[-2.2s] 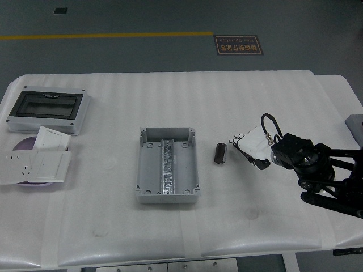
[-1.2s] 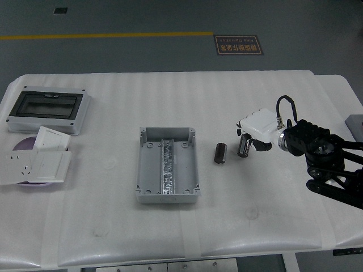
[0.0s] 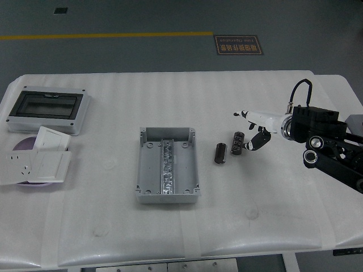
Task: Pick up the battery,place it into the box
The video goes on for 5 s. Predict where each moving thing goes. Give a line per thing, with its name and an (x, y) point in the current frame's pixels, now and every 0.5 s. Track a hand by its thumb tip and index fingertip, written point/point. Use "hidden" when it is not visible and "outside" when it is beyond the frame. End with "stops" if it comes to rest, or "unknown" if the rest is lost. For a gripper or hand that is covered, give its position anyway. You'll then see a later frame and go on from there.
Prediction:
black cylindrical battery: (238, 143) (238, 143) (238, 143) (240, 144) (240, 141) (231, 130) (194, 124) (182, 141) (186, 159) stops
five-fingered robot hand: (242, 146)/(234, 114) (236, 158)/(234, 122) (237, 155)/(237, 120) (235, 160)/(236, 129) (234, 156)/(237, 131) (225, 142)/(227, 119) (188, 136)/(191, 112) (173, 145)/(174, 117) (196, 149)/(195, 118) (224, 152)/(223, 122) (220, 161)/(219, 132)

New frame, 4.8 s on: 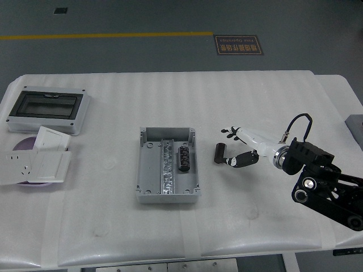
dark brown cylindrical battery: (221, 153) (221, 153) (221, 153) (221, 154) (221, 154) (205, 114) (172, 133) (169, 141) (179, 159) stops
five-fingered robot hand: (222, 160)/(221, 131) (216, 162)/(215, 134) (212, 163)/(214, 136) (216, 164)/(217, 143) (217, 163)/(216, 144) (200, 123)/(201, 102) (167, 144)/(166, 121) (162, 150)/(163, 129) (161, 152)/(164, 124) (191, 118)/(200, 90) (232, 96)/(246, 72)

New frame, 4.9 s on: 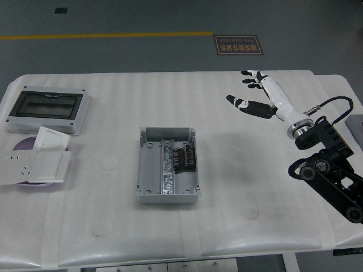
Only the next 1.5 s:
five-fingered robot hand: (227, 97)/(241, 72) (251, 93)/(268, 73) (253, 94)/(271, 74) (255, 94)/(273, 74)

